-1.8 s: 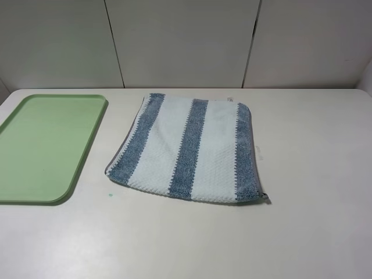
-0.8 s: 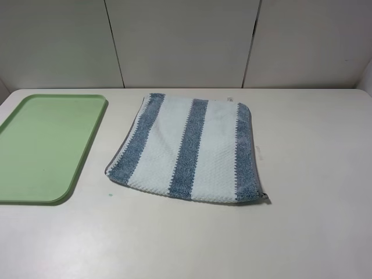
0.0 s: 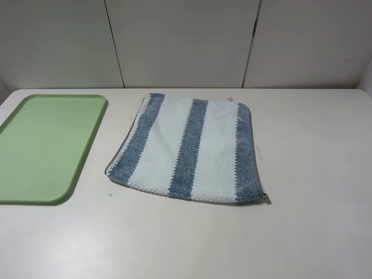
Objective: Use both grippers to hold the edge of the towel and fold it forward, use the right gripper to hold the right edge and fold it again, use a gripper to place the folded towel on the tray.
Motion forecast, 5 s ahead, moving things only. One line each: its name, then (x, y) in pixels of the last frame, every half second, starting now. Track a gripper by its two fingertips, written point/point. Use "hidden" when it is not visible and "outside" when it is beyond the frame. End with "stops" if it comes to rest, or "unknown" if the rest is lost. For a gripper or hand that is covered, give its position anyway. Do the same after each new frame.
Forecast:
left gripper: outside outside outside outside (28, 139)/(28, 139) (43, 143)/(44, 127) (69, 149)/(72, 106) (83, 161)/(92, 123) (96, 172)/(112, 136) (109, 190)/(131, 154) (113, 196)/(136, 160)
right gripper: outside outside outside (367, 121)/(367, 119) (339, 127)/(339, 125) (314, 139)/(317, 120) (306, 151)/(315, 104) (294, 164)/(301, 123) (286, 172)/(292, 135) stops

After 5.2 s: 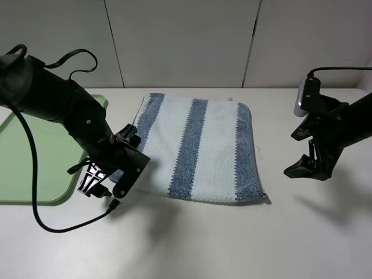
left gripper: (113, 196)/(136, 160) (112, 194)/(134, 159) (112, 194)/(134, 159) (112, 194)/(134, 159) (112, 194)/(134, 159) (113, 191)/(132, 162) (117, 185)/(129, 167) (121, 179)/(126, 172) (121, 177)/(123, 174) stops
right gripper: (284, 172)/(291, 135) (250, 177)/(251, 135) (255, 209)/(252, 166) (256, 204)/(255, 162) (255, 210)/(252, 170) (254, 209)/(251, 171) (242, 204)/(241, 180) (230, 199)/(231, 189) (226, 201)/(227, 197) (230, 201)/(231, 197) (233, 201)/(234, 197)

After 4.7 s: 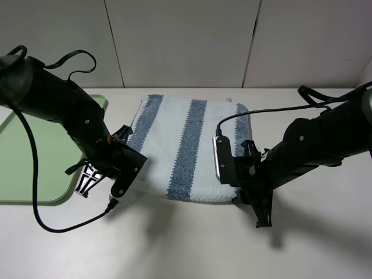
blue and white striped towel: (187, 150) (188, 150) (189, 150) (189, 147) (190, 145) (193, 146) (196, 150) (196, 150) (195, 150) (187, 153) (190, 157)
left gripper: (121, 177)/(123, 174) (121, 173)/(123, 170) (120, 170)/(123, 167) (117, 162)/(119, 159) (113, 153)/(115, 150) (114, 150)/(116, 147) (120, 152)/(122, 149) (123, 143)/(125, 140) (124, 134)/(127, 131) (119, 129)/(122, 126) (134, 129)/(137, 126)
right gripper: (232, 201)/(233, 198) (233, 200)/(234, 197) (235, 200)/(236, 197) (237, 189)/(238, 185) (243, 176)/(245, 172) (255, 170)/(257, 165) (264, 168)/(267, 161) (265, 162)/(268, 156) (265, 157)/(268, 150) (251, 152)/(254, 146) (253, 150)/(255, 145)

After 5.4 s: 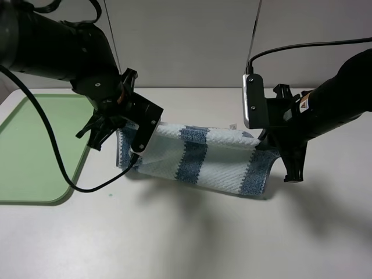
blue and white striped towel: (192, 157) (192, 155) (189, 150) (191, 148) (194, 145) (193, 144) (191, 145) stops
left gripper: (141, 128)/(143, 125) (140, 124)/(142, 121) (136, 119)/(138, 116) (138, 120)/(140, 117) (144, 113)/(146, 110) (142, 115)/(147, 109) (137, 122)/(151, 103) (132, 128)/(154, 98) (132, 128)/(154, 97) (136, 127)/(156, 96) (139, 126)/(158, 95)
right gripper: (255, 148)/(257, 142) (251, 147)/(253, 142) (244, 135)/(247, 130) (246, 128)/(249, 123) (250, 123)/(253, 119) (249, 122)/(252, 115) (247, 130)/(251, 106) (244, 135)/(251, 98) (243, 132)/(251, 96) (241, 130)/(252, 95) (240, 130)/(253, 95)

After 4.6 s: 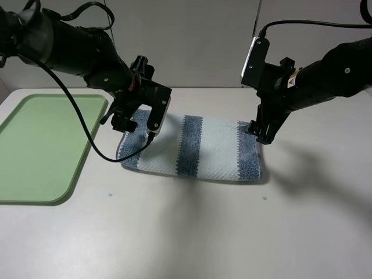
left gripper: (138, 127)/(158, 96) (139, 126)/(158, 95) (141, 126)/(158, 95) (143, 125)/(159, 94) (143, 120)/(153, 88) (133, 100)/(133, 76) (98, 83)/(97, 77) outside outside outside outside
right gripper: (241, 130)/(252, 95) (240, 130)/(253, 95) (240, 129)/(253, 95) (239, 127)/(253, 94) (238, 123)/(252, 91) (237, 122)/(252, 91) (237, 122)/(252, 91) (236, 121)/(252, 91) (235, 121)/(251, 91) (234, 119)/(248, 94) (231, 117)/(232, 104)

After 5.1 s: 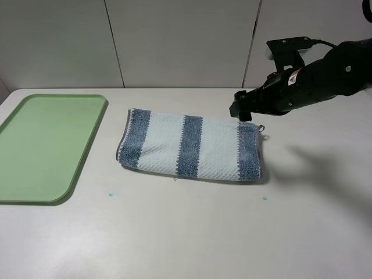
blue and white striped towel: (189, 146) (189, 146) (190, 146) (191, 146) (192, 146) (197, 147) (198, 148) (210, 149) (233, 150) (261, 154) (271, 156)
right gripper: (232, 116)/(231, 105) (233, 131)/(233, 116) (234, 146)/(234, 128) (236, 149)/(233, 133) (238, 153)/(232, 138) (244, 156)/(238, 144) (247, 156)/(243, 148) (259, 154)/(257, 147) (284, 149)/(281, 142) (311, 149)/(309, 143) (321, 152)/(319, 145)

